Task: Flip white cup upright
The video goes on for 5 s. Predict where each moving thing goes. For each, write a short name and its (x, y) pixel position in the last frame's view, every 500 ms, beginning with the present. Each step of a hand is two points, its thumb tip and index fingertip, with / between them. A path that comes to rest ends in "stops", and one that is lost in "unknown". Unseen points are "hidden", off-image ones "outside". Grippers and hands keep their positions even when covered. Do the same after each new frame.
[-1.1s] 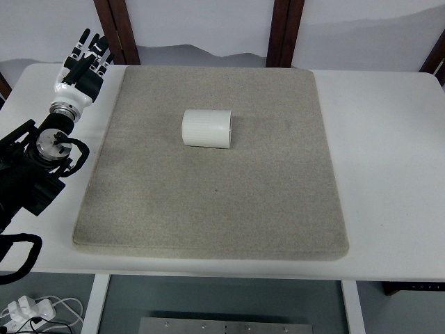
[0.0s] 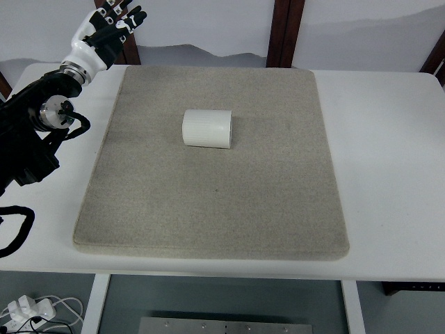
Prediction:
white cup: (207, 129) (207, 129) (207, 129) (207, 129) (207, 129) (207, 129) (207, 131) (212, 124) (220, 113) (228, 102) (230, 104)
black and white robot hand: (128, 30)/(115, 0) (155, 60)/(157, 25) (182, 90)/(198, 50) (207, 120)/(237, 74) (205, 133)/(239, 92) (209, 146)/(240, 108) (211, 149)/(239, 115) (217, 142)/(242, 108) (226, 131)/(249, 95) (234, 114)/(248, 74) (233, 113)/(242, 71)

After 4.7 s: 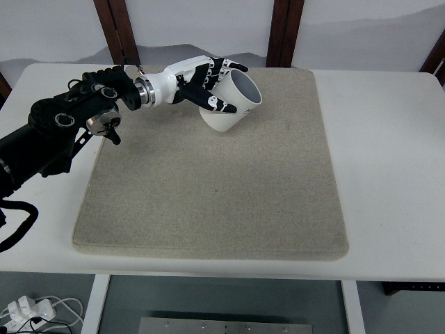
white cup: (230, 100) (230, 106) (226, 108) (222, 109) (218, 111) (217, 117) (209, 121) stops
black and white robot hand: (236, 110)/(247, 70) (232, 115)/(239, 72) (229, 116)/(233, 74) (225, 117)/(227, 76) (222, 118)/(220, 77) (221, 116)/(215, 71) (223, 114)/(216, 66) (223, 91)/(217, 38) (183, 25)/(170, 1) (112, 0)/(90, 0) (105, 26)/(92, 14)

